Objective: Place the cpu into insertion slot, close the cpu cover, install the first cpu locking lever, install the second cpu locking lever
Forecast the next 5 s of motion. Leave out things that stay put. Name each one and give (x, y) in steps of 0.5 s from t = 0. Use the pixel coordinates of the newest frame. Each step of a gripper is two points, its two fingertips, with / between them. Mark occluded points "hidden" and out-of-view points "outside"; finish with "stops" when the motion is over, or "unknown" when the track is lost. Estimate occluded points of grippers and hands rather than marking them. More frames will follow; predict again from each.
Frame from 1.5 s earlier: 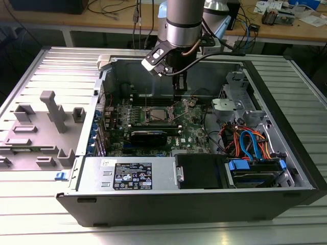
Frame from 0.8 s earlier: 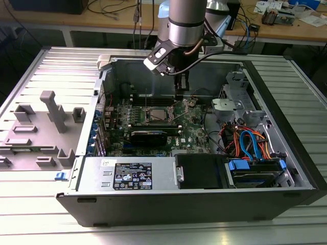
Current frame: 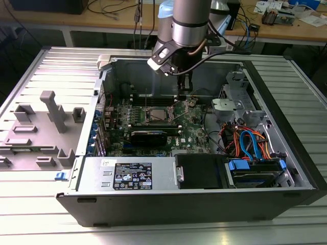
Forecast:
gripper: (181, 100)/(181, 99) (182, 100)/(182, 99) (184, 100)/(184, 99) (184, 100)/(184, 99) (184, 100)/(184, 100) (187, 101)/(187, 101) (192, 103)/(192, 103) (194, 104)/(194, 104) (193, 107)/(193, 107) (192, 107)/(192, 107) (190, 107)/(190, 107)

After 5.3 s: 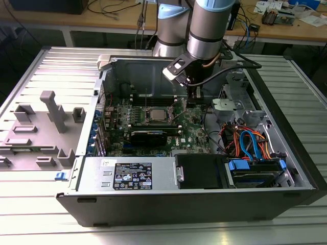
gripper: (189, 107)/(189, 107) (189, 107)/(189, 107) (189, 107)/(189, 106) (188, 106)/(188, 106) (182, 106)/(182, 106) (182, 106)/(182, 106) (182, 106)/(182, 106) (181, 106)/(181, 106) (181, 106)/(181, 106) (179, 106)/(179, 106) (178, 106)/(178, 106)

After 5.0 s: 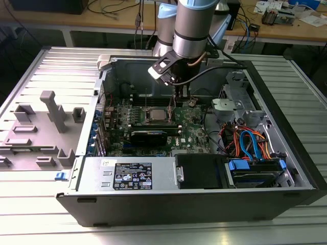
metal CPU socket cover: (172, 107) (171, 107) (171, 107) (170, 107) (166, 109) (162, 111) (158, 114) stops
gripper: (178, 106)/(178, 106) (177, 106)/(177, 106) (177, 106)/(177, 106) (176, 106)/(176, 106) (176, 106)/(176, 106) (175, 106)/(175, 106) (175, 106)/(175, 106) (174, 106)/(174, 106) (173, 106)/(173, 106) (170, 106)/(170, 106) (165, 107)/(165, 107)

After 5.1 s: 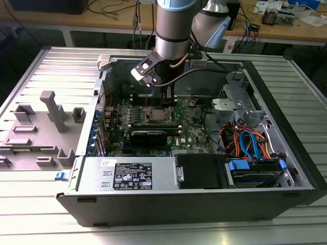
gripper: (165, 107)/(165, 107) (161, 108)/(161, 108) (159, 109)/(159, 108) (158, 109)/(158, 109) (156, 110)/(155, 109) (154, 111)/(154, 111) (153, 112)/(153, 112) stops

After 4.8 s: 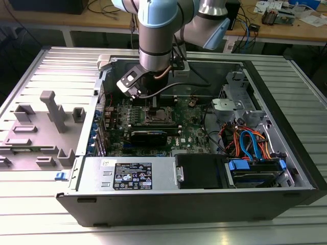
gripper: (152, 114)/(152, 114) (153, 113)/(153, 113) (153, 112)/(153, 112) (155, 113)/(155, 112) (158, 113)/(158, 112) (159, 113)/(159, 112) (159, 113)/(159, 112) (159, 113)/(159, 112) (159, 111)/(159, 111) (160, 108)/(160, 108) (160, 103)/(160, 103)

